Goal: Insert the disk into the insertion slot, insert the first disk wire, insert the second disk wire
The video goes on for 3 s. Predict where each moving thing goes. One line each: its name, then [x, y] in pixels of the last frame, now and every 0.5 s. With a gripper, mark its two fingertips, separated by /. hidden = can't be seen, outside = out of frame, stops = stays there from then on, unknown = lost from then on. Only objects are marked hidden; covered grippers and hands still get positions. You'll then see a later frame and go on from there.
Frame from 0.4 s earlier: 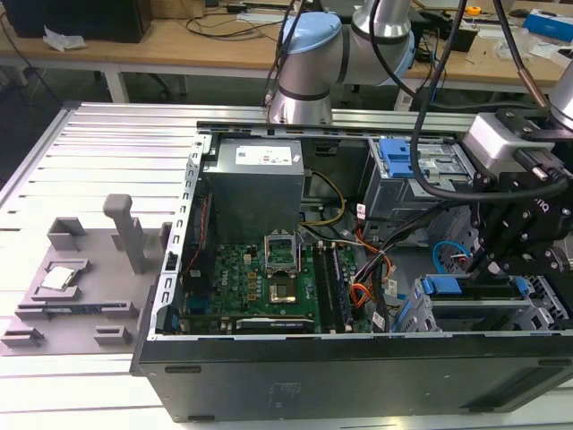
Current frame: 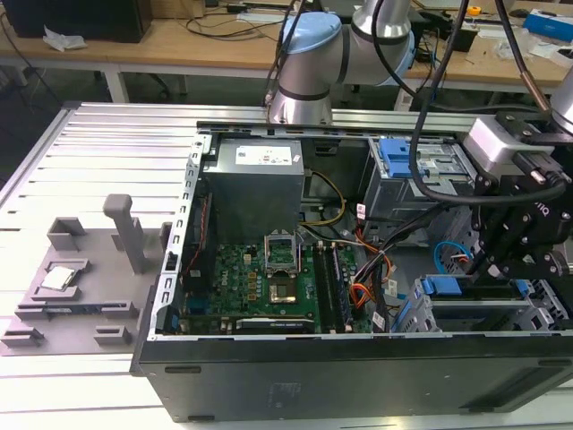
gripper: [479, 277]/[483, 282] [478, 279]/[481, 284] [477, 278]/[482, 286] [476, 276]/[483, 287] [486, 264]/[493, 275] [493, 257]/[498, 264] [502, 251]/[503, 252]

